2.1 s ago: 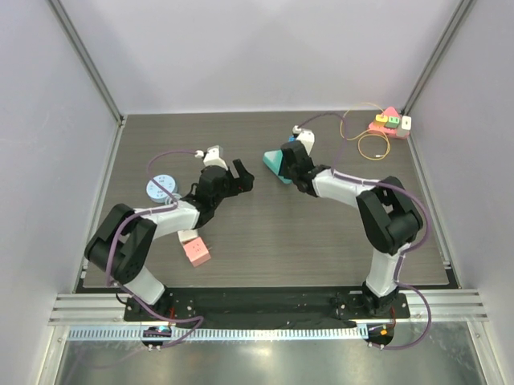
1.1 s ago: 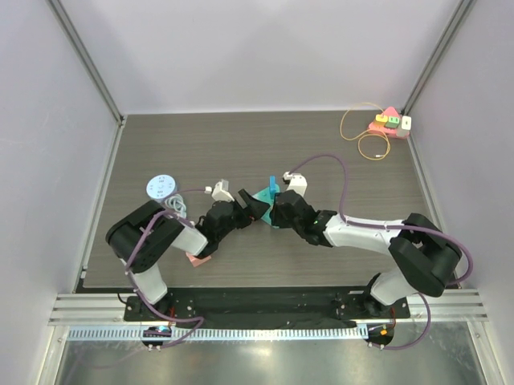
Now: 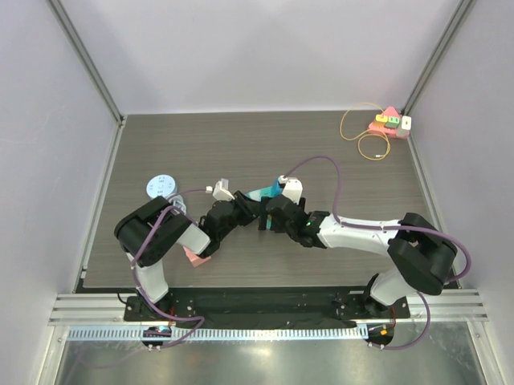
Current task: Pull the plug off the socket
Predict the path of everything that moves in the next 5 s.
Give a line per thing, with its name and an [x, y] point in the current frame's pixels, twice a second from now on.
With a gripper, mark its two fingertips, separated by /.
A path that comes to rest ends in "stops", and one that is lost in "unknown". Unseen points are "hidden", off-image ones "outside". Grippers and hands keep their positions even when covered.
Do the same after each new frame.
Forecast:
teal triangular socket: [264, 205] [264, 206] [264, 206] [265, 206] [265, 206] [269, 205] [270, 195] [267, 176] [266, 160] [267, 156] [263, 148]
blue square plug: [276, 187] [277, 187] hidden [279, 188] [279, 188] [283, 188] [284, 180] [280, 162] [279, 147] [280, 144] [275, 136]
yellow cube plug: hidden [272, 215] [273, 215] [274, 215] [275, 215] [281, 213] [285, 208] [281, 219] [271, 242] stops
robot's left gripper: [261, 207]/[266, 204] [260, 208]/[265, 206] [261, 209]/[265, 206] [261, 209]/[266, 206] [262, 208]/[266, 205] [263, 205]/[268, 203] [263, 198]/[268, 195] [253, 170]/[258, 167] [261, 163]/[266, 160] [262, 159]/[267, 156] [259, 150]/[263, 147]
robot's right gripper: [261, 219]/[285, 219] [263, 216]/[286, 216] [266, 208]/[281, 209] [268, 212]/[279, 213] [270, 212]/[279, 213] [274, 210]/[282, 211] [285, 204]/[293, 206] [277, 201]/[284, 202] [267, 241]/[273, 241] [262, 206]/[283, 208] [273, 135]/[293, 143]

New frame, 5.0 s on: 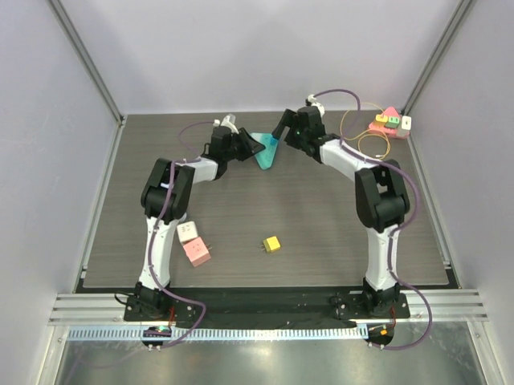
teal triangular socket: [263, 148] [260, 146] [260, 146] [260, 146] [264, 147] [267, 149] [269, 150] [271, 151] stops
blue square plug: [275, 136] [275, 134] [274, 134] [274, 133] [277, 135] [281, 137] [284, 138] [285, 139] [286, 140] stops
robot's right gripper: [273, 135]/[293, 143] [269, 132]/[282, 139] [267, 133]/[274, 137] [268, 134]/[272, 136] [270, 133]/[274, 136] [276, 137]/[280, 139] [280, 139]/[283, 141] [281, 139]/[285, 141] [283, 139]/[287, 141] stops

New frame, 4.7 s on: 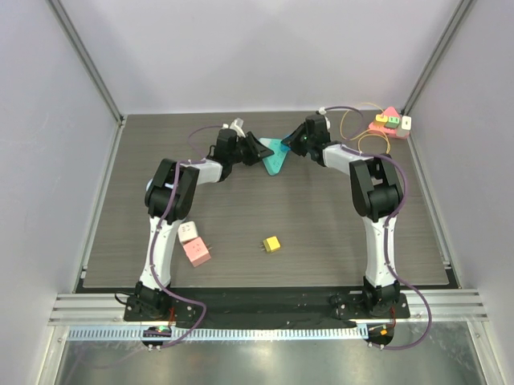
teal triangular socket: [273, 153] [273, 154] [267, 149] [259, 142] stops
blue square plug: [288, 142] [288, 143] [289, 145] [290, 147] [286, 170] [281, 199] [278, 215] [277, 219] [277, 224] stops
robot's left gripper: [266, 155]/[270, 152] [267, 156]/[271, 153] [252, 147]/[256, 144] [253, 144]/[258, 139] [247, 152]/[260, 142] [240, 171]/[255, 162] [241, 173]/[254, 166] [245, 170]/[258, 164] [246, 169]/[258, 164] stops
robot's right gripper: [284, 142]/[287, 144] [285, 142]/[288, 145] [296, 117]/[300, 120] [288, 139]/[292, 141] [276, 188]/[281, 189] [278, 212]/[282, 213] [270, 220]/[274, 221] [262, 224]/[273, 227] [271, 224]/[293, 226] [311, 187]/[336, 198] [382, 121]/[398, 144]

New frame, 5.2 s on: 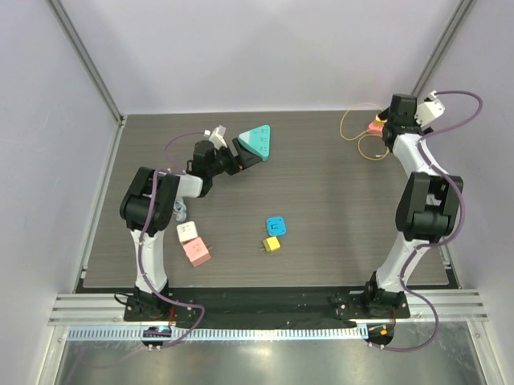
pink triangular socket: [390, 125] [390, 125] [390, 125] [389, 125] [387, 124] [386, 124] [377, 132] [365, 146] [353, 160] [349, 172] [346, 184]
orange-yellow charger plug: [381, 120] [381, 120] [381, 120] [381, 120] [379, 119] [378, 118] [369, 125] [357, 139] [345, 153] [340, 165] [334, 178]
green plug adapter: hidden hidden [393, 122] [392, 122] [391, 121] [389, 120] [380, 129] [368, 142] [356, 157] [351, 170] [346, 182]
thin yellow cable: [365, 133] [365, 133] [365, 133] [365, 133] [365, 132] [365, 132] [358, 138] [349, 148] [339, 159] [334, 169] [329, 180]
robot's left gripper: [250, 164]/[261, 159] [253, 162]/[262, 156] [255, 159]/[262, 154] [255, 157]/[263, 152] [255, 157]/[263, 152] [256, 156]/[263, 151] [255, 156]/[263, 150] [253, 155]/[260, 149] [254, 155]/[260, 150] [266, 172]/[275, 169] [260, 192]/[273, 192]
robot's right gripper: [389, 118]/[405, 139] [390, 125]/[407, 137] [396, 131]/[409, 136] [396, 127]/[410, 130] [396, 129]/[406, 131] [393, 128]/[402, 130] [382, 129]/[391, 131] [377, 144]/[385, 147] [361, 167]/[370, 171] [357, 190]/[366, 194] [343, 191]/[365, 201]

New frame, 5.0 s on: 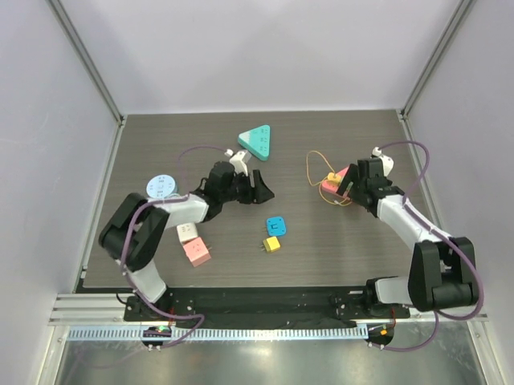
robot's left gripper: [261, 194]/[274, 195] [276, 208]/[295, 209] [307, 185]/[330, 180] [321, 185]/[340, 182] [321, 186]/[339, 189] [324, 179]/[345, 172] [325, 178]/[342, 166] [326, 180]/[342, 167] [326, 181]/[340, 169] [331, 182]/[341, 173] [338, 177]/[344, 171]
robot's right gripper: [343, 191]/[366, 201] [359, 179]/[383, 194] [389, 181]/[398, 205] [377, 187]/[382, 205] [374, 190]/[377, 200] [371, 189]/[375, 199] [373, 188]/[377, 198] [373, 188]/[377, 199] [372, 190]/[377, 200] stops

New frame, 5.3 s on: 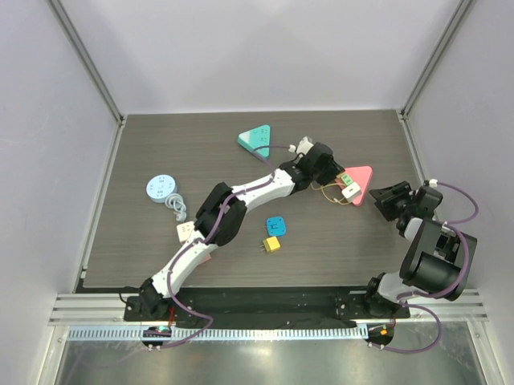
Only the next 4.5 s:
pink triangular socket: [354, 181] [350, 180] [348, 180] [347, 180] [346, 180] [344, 180] stops
orange-yellow charger plug: [337, 171] [332, 171] [330, 171] [329, 172] [328, 172] [327, 170] [326, 168] [326, 168] [324, 169] [321, 163]
green plug adapter: [345, 179] [339, 180] [337, 181] [336, 181] [335, 181] [333, 180] stops
white plug adapter: [352, 192] [343, 192] [340, 193] [339, 194] [337, 194] [334, 193] [330, 191] stops
thin yellow cable: [327, 181] [323, 181] [321, 181] [320, 181] [319, 181] [317, 179] [314, 177] stops
robot's left gripper: [336, 175]/[341, 170] [329, 173]/[335, 169] [326, 175]/[332, 171] [325, 174]/[331, 171] [325, 175]/[331, 171] [325, 175]/[331, 172] [325, 172]/[330, 168] [323, 170]/[328, 166] [319, 170]/[324, 167] [317, 169]/[322, 166]
robot's right gripper: [371, 191]/[376, 202] [370, 182]/[377, 197] [357, 179]/[367, 192] [352, 174]/[361, 183] [349, 175]/[358, 183] [346, 177]/[353, 184] stops

